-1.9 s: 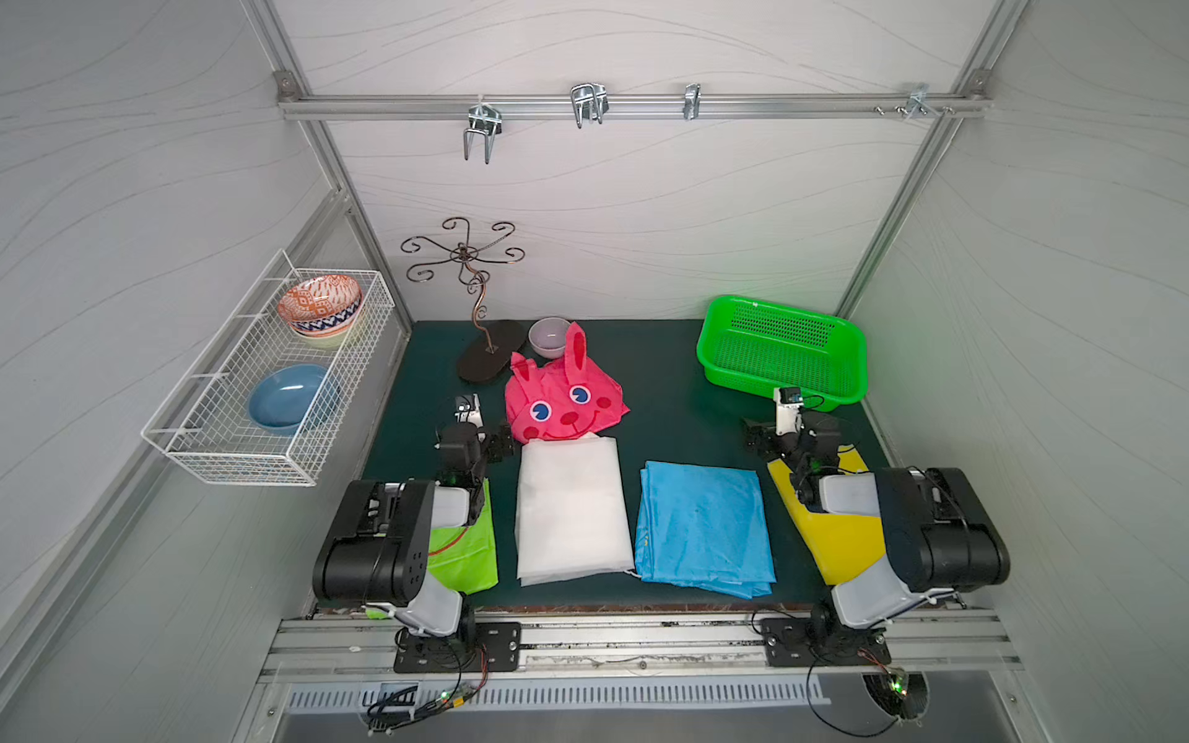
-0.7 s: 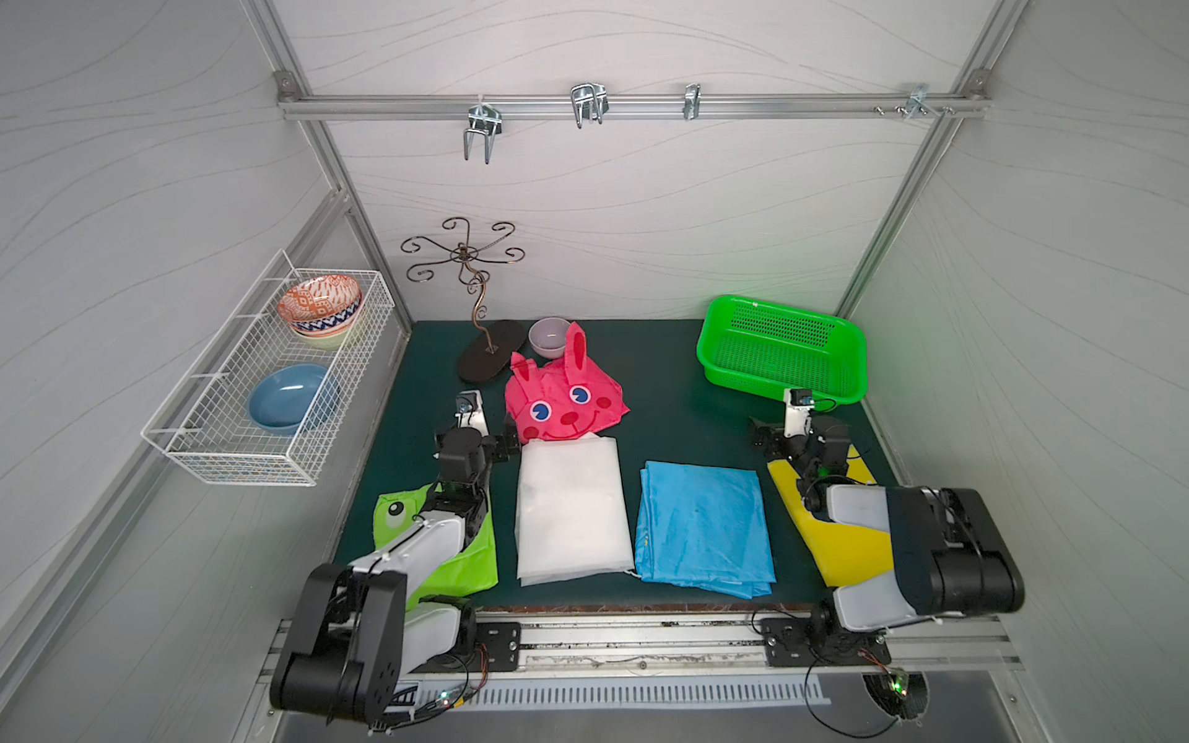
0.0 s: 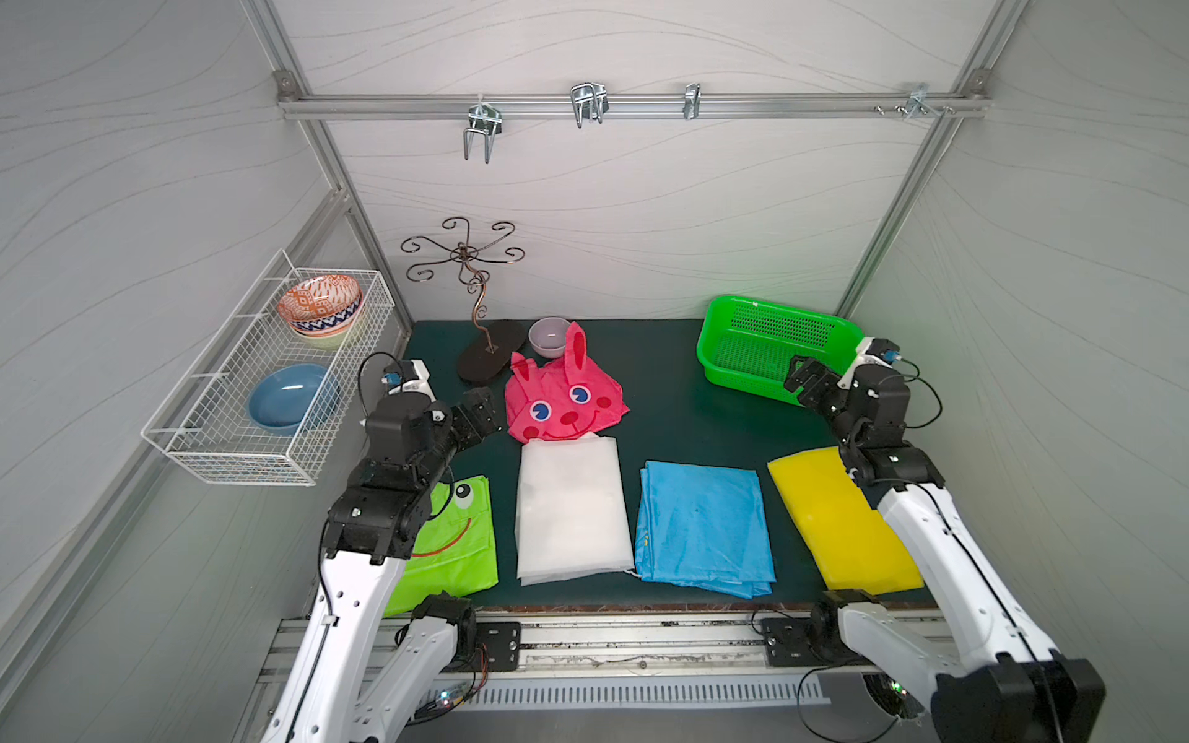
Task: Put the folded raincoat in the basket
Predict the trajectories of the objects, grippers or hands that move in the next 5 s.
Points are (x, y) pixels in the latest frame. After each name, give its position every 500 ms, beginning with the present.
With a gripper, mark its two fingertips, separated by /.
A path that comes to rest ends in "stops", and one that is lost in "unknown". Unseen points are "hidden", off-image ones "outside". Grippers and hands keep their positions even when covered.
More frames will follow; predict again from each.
green plastic basket: (782, 351) (782, 351) (782, 351) (780, 352) (769, 358) (744, 372) (719, 386) (704, 394) stops
robot's left gripper: (440, 411)/(488, 390) (458, 455)/(508, 442) (468, 474)/(515, 463) (469, 479)/(514, 468) (470, 480)/(513, 469) (470, 481)/(514, 470) (486, 492)/(527, 472) (509, 516)/(543, 489) (520, 517)/(547, 490) (504, 529)/(527, 506) (495, 535)/(517, 513)
robot's right gripper: (795, 358)/(835, 383) (720, 348)/(760, 365) (691, 359)/(732, 362) (679, 338)/(715, 337) (662, 384)/(692, 384) (616, 424)/(646, 419) (602, 426)/(631, 424) (622, 531)/(653, 520) (593, 514)/(623, 513) (586, 508)/(613, 513) (566, 515)/(589, 521)

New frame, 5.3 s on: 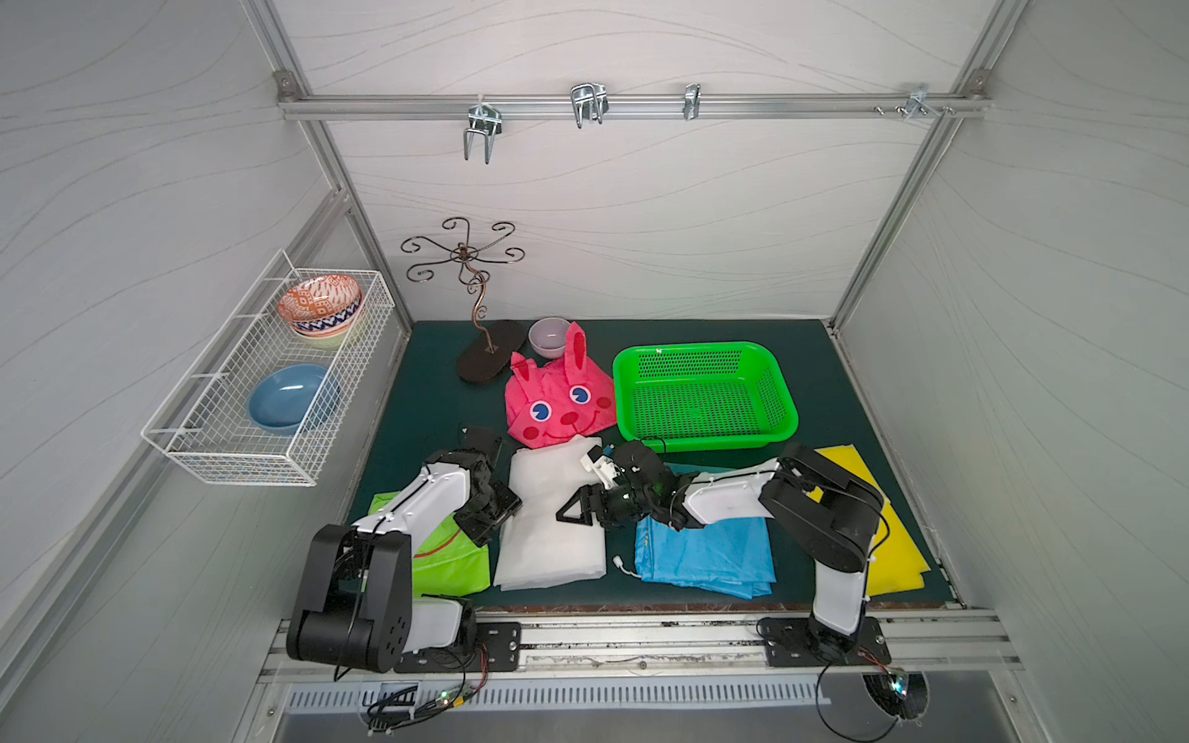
white folded raincoat: (554, 515) (551, 518) (551, 510) (589, 455) (668, 392) (704, 389) (694, 384) (689, 382) (693, 393) stops
robot's left gripper: (490, 536)/(513, 514) (486, 538)/(510, 514) (470, 519)/(497, 492) (467, 492)/(499, 463) (494, 487)/(528, 459) (494, 493)/(532, 464) (496, 495)/(534, 468) (498, 498)/(537, 471) (499, 500)/(538, 473) (507, 494)/(545, 467) (508, 492)/(547, 467)
robot's right gripper: (557, 518)/(576, 522) (563, 522)/(572, 523) (564, 519)/(568, 519) (589, 461)/(593, 462) (686, 386)/(690, 390) (718, 387)/(722, 392) (705, 378)/(707, 384) (694, 381)/(696, 387) (689, 369)/(704, 400) (688, 391)/(712, 419) (693, 397)/(718, 403)

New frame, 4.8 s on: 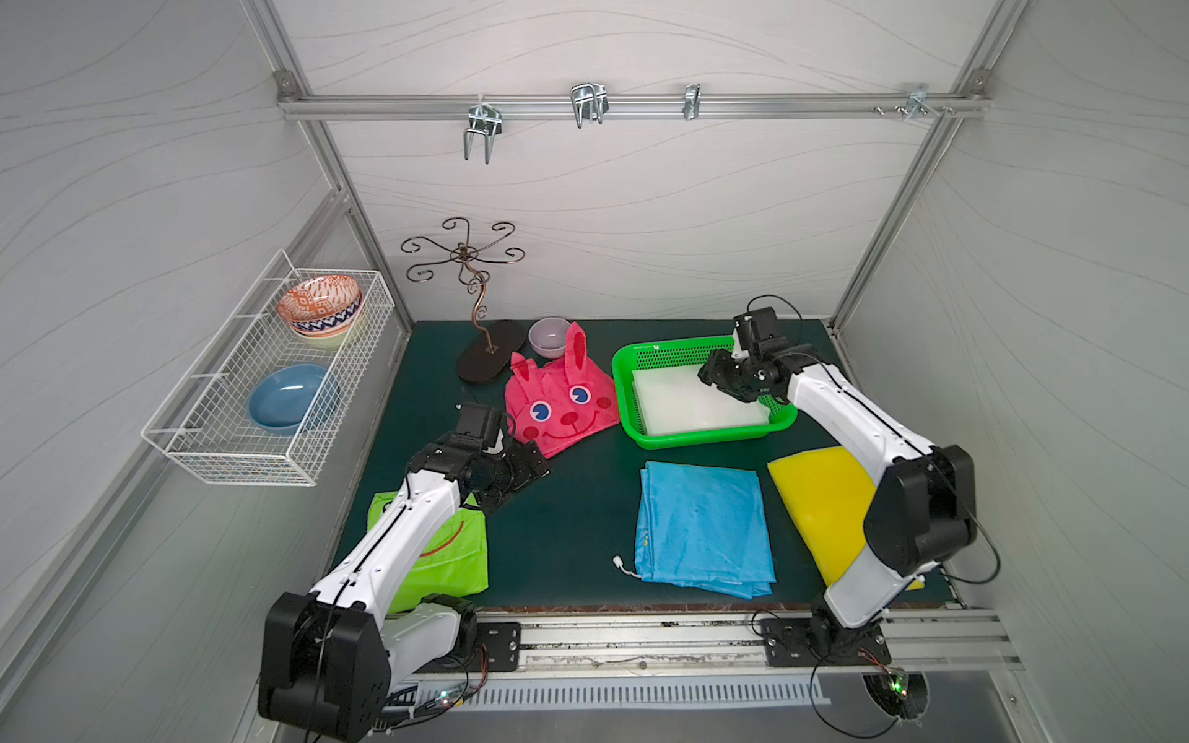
green frog raincoat: (427, 546) (427, 546) (427, 546) (427, 546) (428, 546) (430, 546) (444, 542) (499, 531) (554, 520) stops
robot's left gripper: (512, 492)/(550, 466) (498, 492)/(538, 465) (460, 491)/(502, 458) (405, 539)/(437, 492) (399, 590)/(414, 538) (406, 584)/(419, 531) (399, 570)/(411, 515) (424, 553)/(446, 501) (470, 559)/(505, 518) (484, 553)/(514, 524) (503, 539)/(516, 525)
robot's right gripper: (698, 374)/(721, 385) (692, 418)/(717, 420) (692, 417)/(718, 418) (609, 409)/(636, 397) (501, 536)/(525, 529) (467, 573)/(492, 579) (487, 563)/(489, 564) (551, 530)/(552, 530) (608, 545)/(617, 546) (607, 524)/(626, 521) (586, 512)/(602, 516)

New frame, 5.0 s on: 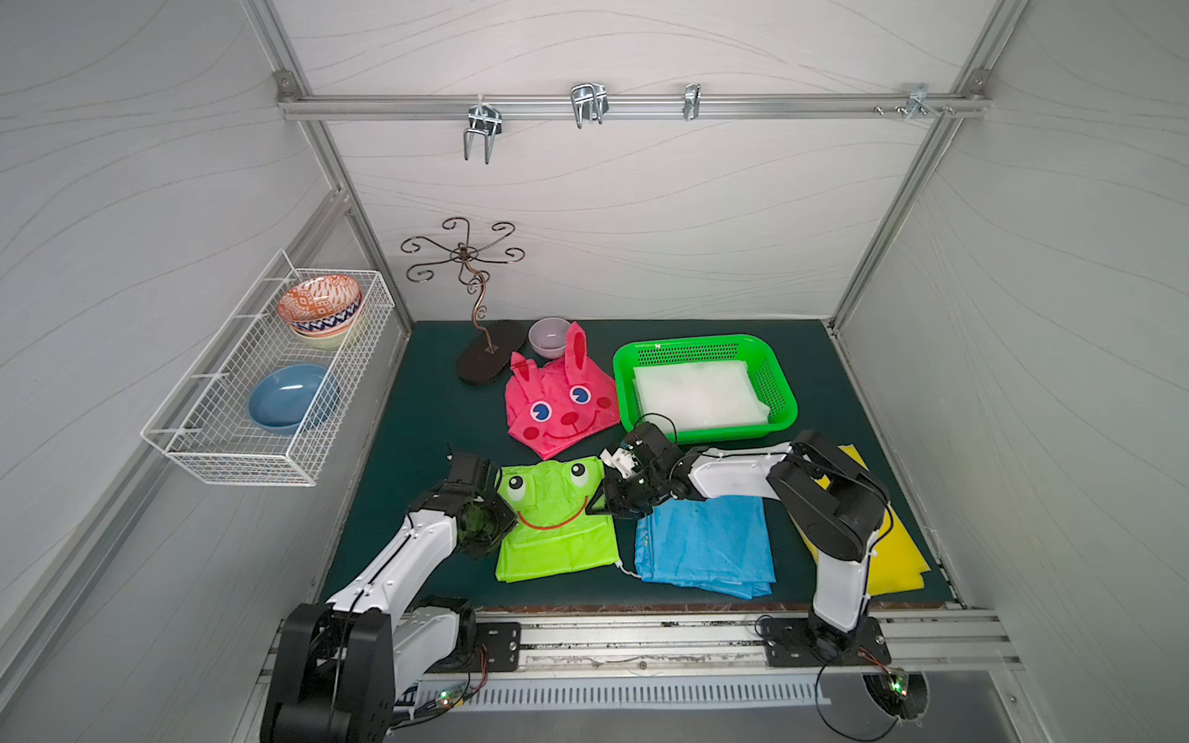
green frog raincoat: (556, 518) (568, 509) (582, 460) (626, 413) (681, 381) (693, 376) (693, 380) (687, 388) (682, 394) stops
robot's left gripper: (503, 539)/(516, 525) (522, 521)/(522, 520) (529, 482)/(529, 482) (571, 425)/(571, 425) (633, 391)/(633, 391) (655, 385)/(655, 385) (647, 392)/(648, 392) (639, 405)/(640, 404) (620, 396)/(637, 390) (568, 380)/(590, 374) (510, 422)/(548, 409)
robot's right gripper: (586, 512)/(602, 516) (595, 514)/(599, 515) (595, 463)/(597, 463) (655, 411)/(656, 412) (710, 386)/(711, 387) (718, 374)/(719, 375) (712, 383)/(713, 384) (714, 381)/(718, 387) (719, 389)/(723, 394) (739, 381)/(750, 388) (685, 385)/(700, 386)

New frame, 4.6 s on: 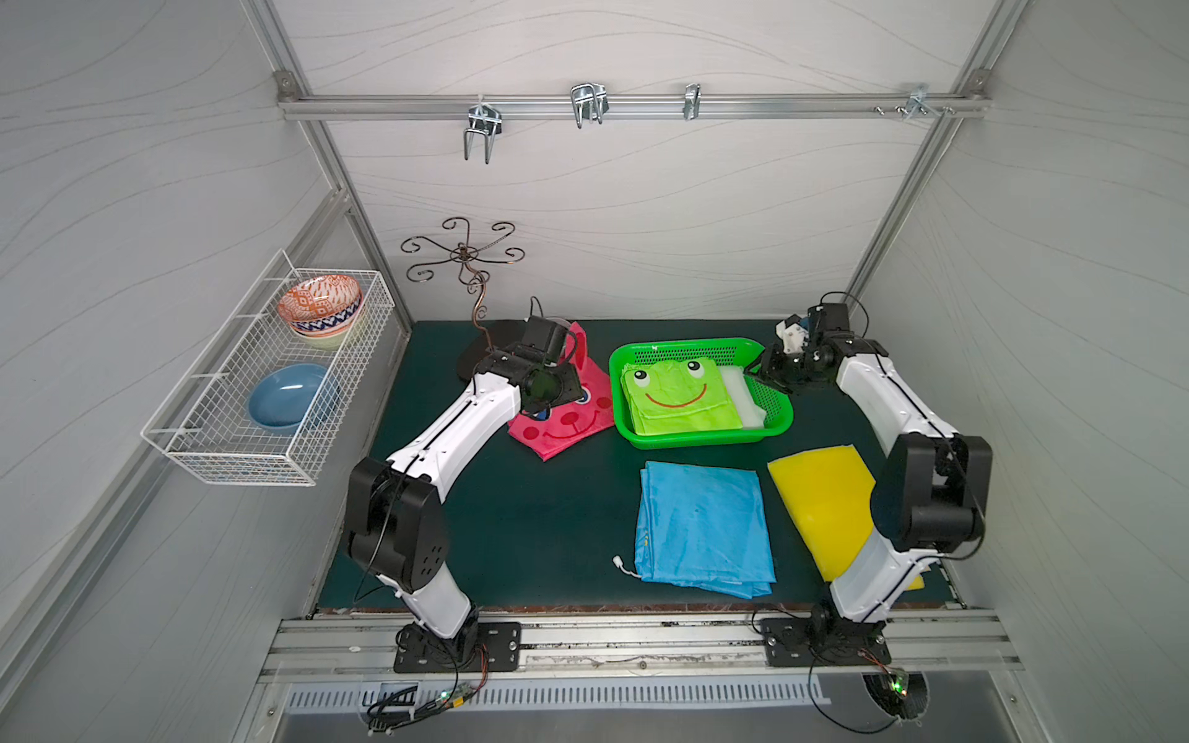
pink rabbit raincoat: (559, 401) (560, 399) (562, 397) (559, 407) (549, 434) (539, 461) (542, 472) (542, 475) (542, 476) (538, 483) (534, 491)
robot's left gripper: (548, 394)/(575, 387) (508, 431)/(549, 415) (529, 453)/(559, 429) (543, 441)/(544, 440) (517, 492)/(518, 492) (505, 503)/(506, 502) (513, 508)/(514, 507) (517, 506)/(518, 505) (503, 517)/(532, 490) (456, 487)/(498, 452) (442, 497)/(484, 460)
robot's right gripper: (742, 371)/(754, 378) (674, 392)/(690, 392) (648, 434)/(666, 425) (646, 436)/(665, 425) (611, 512)/(624, 478) (589, 562)/(583, 518) (558, 538)/(553, 496) (551, 527)/(549, 495) (555, 500)/(555, 497) (558, 495)/(558, 492) (564, 488)/(563, 485)

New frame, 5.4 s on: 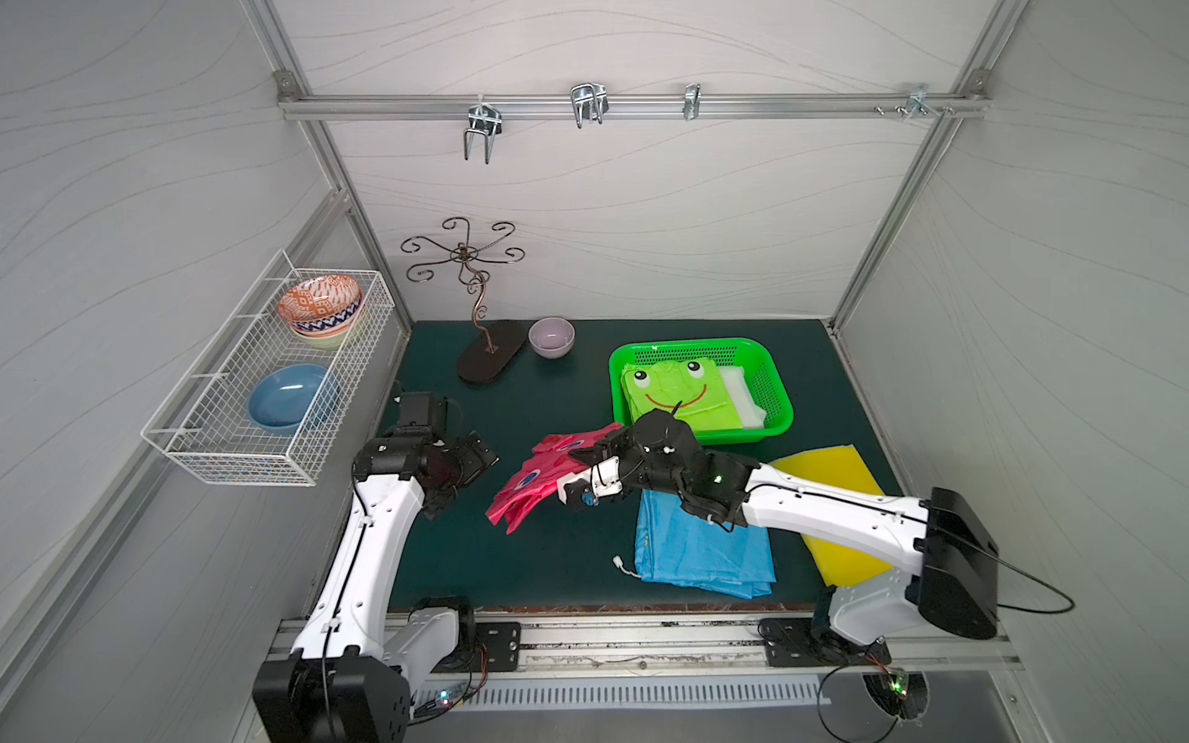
pink rabbit raincoat: (552, 470) (594, 401) (642, 318) (656, 335) (672, 350) (676, 364) (680, 387) stops
robot's left gripper: (447, 494)/(488, 458) (469, 497)/(506, 462) (477, 500)/(513, 465) (481, 498)/(516, 464) stops
robot's right gripper: (572, 457)/(572, 453) (635, 380)/(635, 376) (692, 297)/(694, 294) (685, 323)/(686, 320) (690, 369)/(691, 366) (692, 389)/(692, 386) (689, 419)/(691, 399) (688, 413)/(693, 365) (681, 360)/(721, 353) (672, 416)/(703, 417) (673, 421)/(704, 420)

